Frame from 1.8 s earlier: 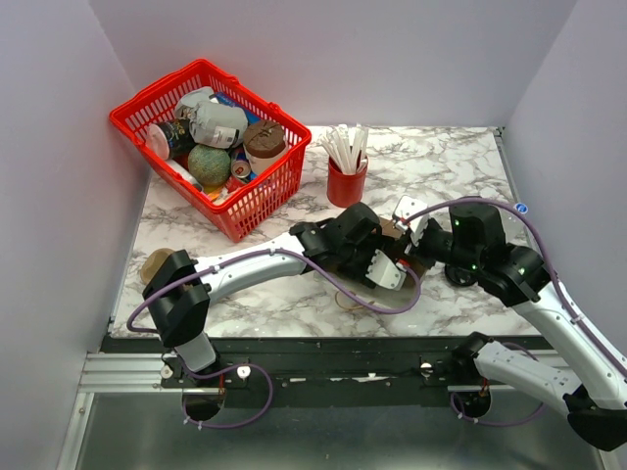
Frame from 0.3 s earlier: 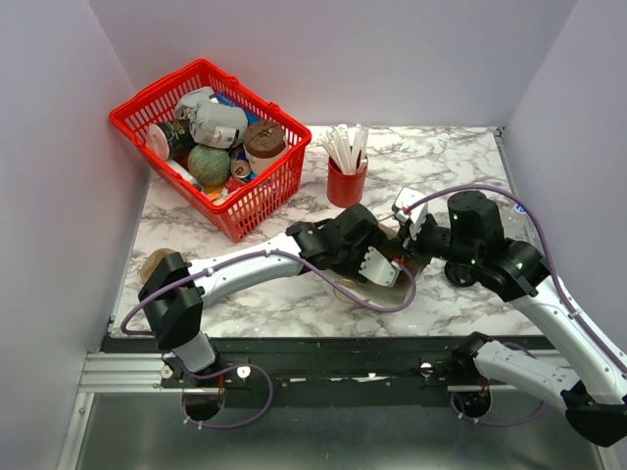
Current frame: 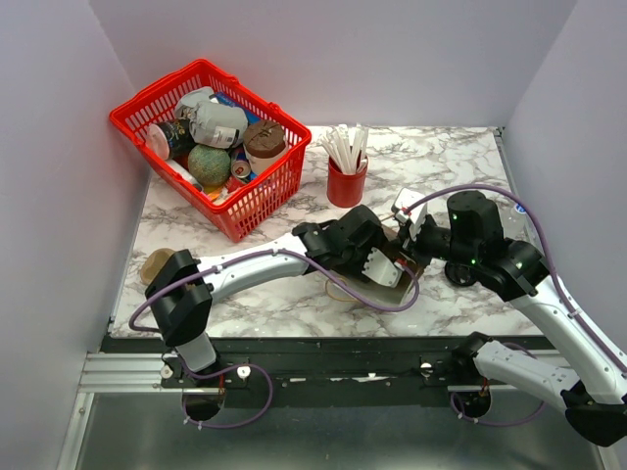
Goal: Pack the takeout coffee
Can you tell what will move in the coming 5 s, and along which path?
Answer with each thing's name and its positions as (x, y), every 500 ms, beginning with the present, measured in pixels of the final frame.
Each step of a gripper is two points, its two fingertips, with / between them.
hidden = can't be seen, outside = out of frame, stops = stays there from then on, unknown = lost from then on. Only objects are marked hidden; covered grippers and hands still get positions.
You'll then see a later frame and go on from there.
brown paper bag: (378, 264) (378, 264) (378, 260) (378, 260) (378, 260) (377, 260) (376, 259) (375, 258) (373, 254) stops
robot's left gripper: (361, 231)/(351, 255) (367, 230)/(357, 253) (368, 227)/(359, 251) (363, 227)/(354, 259) (359, 230)/(351, 260) (355, 231)/(348, 259) (351, 230)/(344, 262) (354, 229)/(349, 261) (352, 228)/(348, 257) (353, 216)/(353, 246) (359, 213)/(360, 243)
robot's right gripper: (389, 243)/(389, 243) (391, 244)/(391, 244) (394, 238)/(394, 238) (391, 235)/(391, 235) (389, 235)/(389, 235) (388, 234)/(388, 234) (385, 231)/(385, 231) (383, 229)/(383, 229) (384, 227)/(384, 227) (389, 222)/(389, 222) (389, 225)/(389, 225)

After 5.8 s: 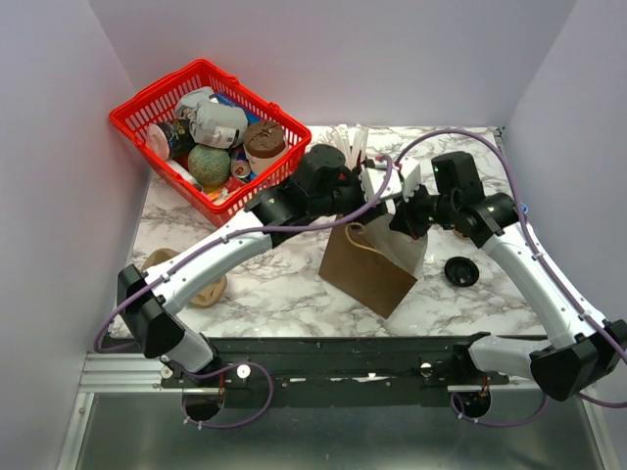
robot's left gripper: (378, 188)/(385, 211) (363, 140)/(376, 165) (332, 116)/(347, 135) (309, 144)/(324, 163) (296, 151)/(312, 172) stops
robot's right gripper: (392, 225)/(392, 225) (387, 217)/(399, 204) (389, 185)/(408, 163) (370, 120)/(382, 110) (359, 130)/(367, 123) (358, 126)/(364, 122) (360, 129)/(362, 127) (362, 128)/(362, 128) (361, 123)/(372, 116) (360, 131)/(370, 125) (365, 130)/(365, 130)

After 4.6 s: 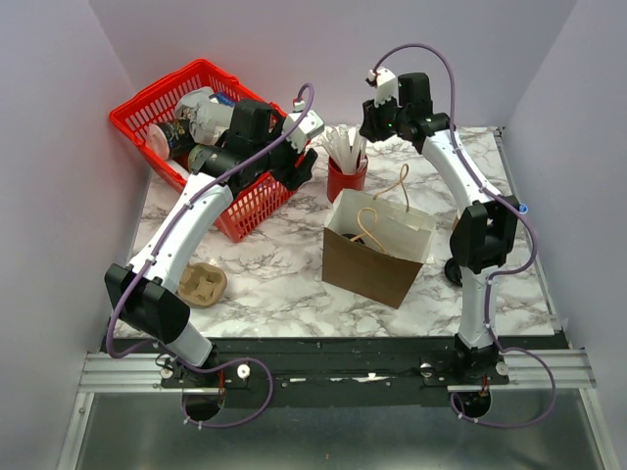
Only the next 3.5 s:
white wrapped straw: (362, 158) (365, 158) (381, 135) (399, 179) (403, 236) (394, 244) stops
robot's left gripper: (295, 156)/(311, 176) (294, 156)/(310, 175) (290, 152)/(307, 173) (281, 147)/(300, 169) (274, 166)/(293, 190) (257, 163)/(282, 191) (214, 168)/(248, 181) (136, 113)/(185, 115)
robot's right gripper: (361, 132)/(368, 128) (366, 127)/(366, 127) (393, 76)/(393, 76) (413, 157)/(413, 157) (419, 196)/(419, 196) (425, 183)/(459, 165) (476, 184)/(523, 176) (556, 76)/(623, 80)

